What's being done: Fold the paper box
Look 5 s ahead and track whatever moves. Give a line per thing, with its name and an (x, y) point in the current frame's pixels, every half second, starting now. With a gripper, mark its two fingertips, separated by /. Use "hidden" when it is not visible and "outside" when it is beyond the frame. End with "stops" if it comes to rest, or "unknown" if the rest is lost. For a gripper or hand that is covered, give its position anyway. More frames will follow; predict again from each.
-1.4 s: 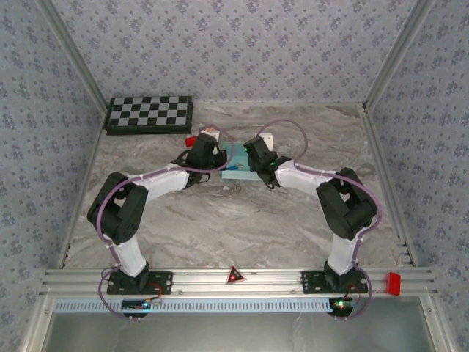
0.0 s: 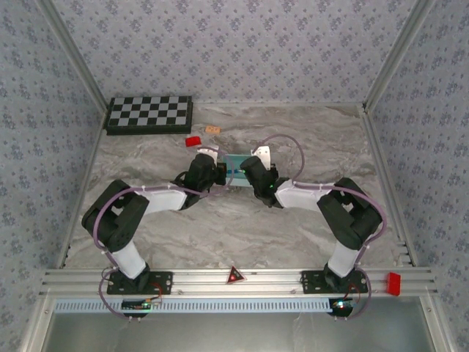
robot's left gripper: (224, 165)/(224, 165) (224, 169)/(224, 169) (223, 173)/(223, 173) (224, 175)/(224, 175) (222, 180)/(224, 180) (217, 181)/(225, 183) (208, 180)/(223, 182) (180, 182)/(198, 181) (186, 163)/(203, 161) (208, 163)/(221, 161) (212, 168)/(223, 167)
robot's right gripper: (261, 165)/(264, 165) (261, 170)/(264, 170) (260, 175)/(265, 174) (259, 179)/(266, 178) (259, 182)/(268, 181) (258, 184)/(271, 182) (259, 187)/(276, 185) (274, 192)/(292, 190) (282, 174)/(299, 176) (266, 168)/(279, 169) (261, 173)/(273, 174)

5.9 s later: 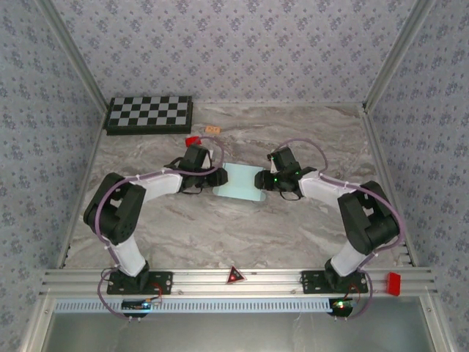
robot's left gripper: (216, 180)/(225, 178) (219, 181)/(226, 180) (220, 196)/(228, 195) (216, 198)/(230, 197) (199, 178)/(216, 178) (212, 176)/(227, 177) (217, 180)/(229, 180) (216, 185)/(228, 183) (220, 183)/(227, 182) (221, 181)/(228, 180) (223, 177)/(232, 175)
robot's right gripper: (259, 181)/(269, 182) (257, 178)/(264, 179) (246, 169)/(254, 167) (245, 161)/(256, 158) (265, 169)/(277, 169) (261, 185)/(273, 188) (255, 186)/(267, 189) (251, 183)/(262, 186) (247, 181)/(256, 185) (244, 179)/(252, 181) (244, 175)/(252, 177)

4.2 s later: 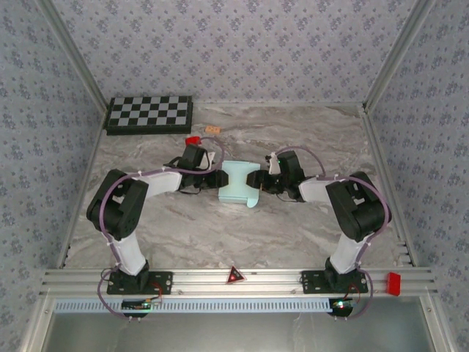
light teal paper box: (240, 183) (240, 179) (241, 175) (245, 172) (245, 171) (245, 171) (245, 171) (245, 171) (244, 172) (241, 177) (241, 178)
robot's left gripper: (220, 182)/(227, 181) (222, 180)/(230, 179) (224, 176)/(233, 173) (228, 178)/(237, 176) (216, 169)/(228, 166) (219, 160)/(237, 160) (231, 156)/(251, 160) (236, 161)/(254, 166) (237, 163)/(250, 169) (237, 166)/(248, 176) (238, 171)/(243, 183)
robot's right gripper: (246, 181)/(254, 184) (244, 178)/(251, 181) (243, 174)/(251, 176) (236, 166)/(244, 166) (237, 159)/(247, 159) (268, 158)/(280, 159) (281, 177)/(294, 179) (283, 183)/(296, 186) stops

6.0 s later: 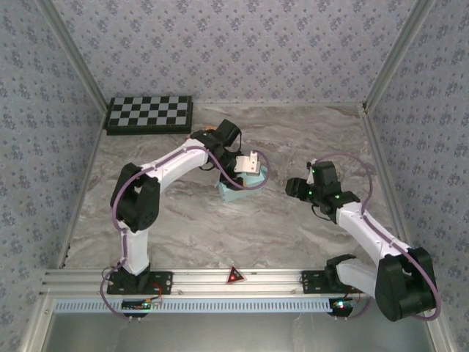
robot's left gripper: (246, 173)/(244, 187) (244, 164)/(244, 183) (227, 145)/(238, 164) (186, 175)/(199, 175) (198, 195)/(199, 194) (208, 193)/(208, 193) (216, 185)/(216, 185) (217, 181)/(217, 181) (203, 178)/(207, 176) (185, 167)/(194, 165) (204, 161)/(214, 163)
robot's right gripper: (290, 186)/(303, 189) (290, 186)/(303, 189) (281, 180)/(294, 183) (276, 166)/(288, 167) (278, 172)/(281, 173) (268, 174)/(271, 175) (265, 181)/(268, 181) (265, 185)/(267, 186) (281, 184)/(285, 185) (280, 172)/(290, 172) (265, 172)/(275, 171)

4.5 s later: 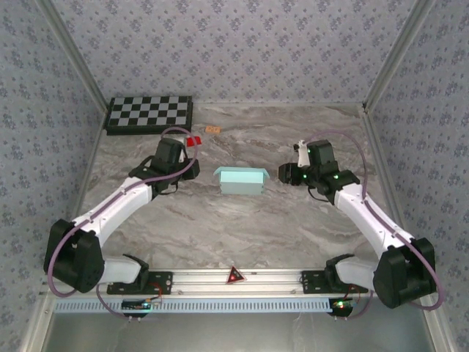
robot's left gripper: (185, 167)/(194, 166) (204, 161)/(214, 163) (210, 169)/(218, 171) (213, 173)/(220, 174) (215, 170)/(221, 171) (215, 170)/(220, 171) (213, 169)/(220, 170) (217, 171)/(219, 171) stops
robot's right gripper: (280, 172)/(290, 172) (265, 172)/(275, 171) (266, 174)/(274, 173) (267, 175)/(273, 175) (266, 176)/(271, 175) (266, 175)/(270, 174) (266, 175)/(270, 174) (266, 173)/(268, 172) stops

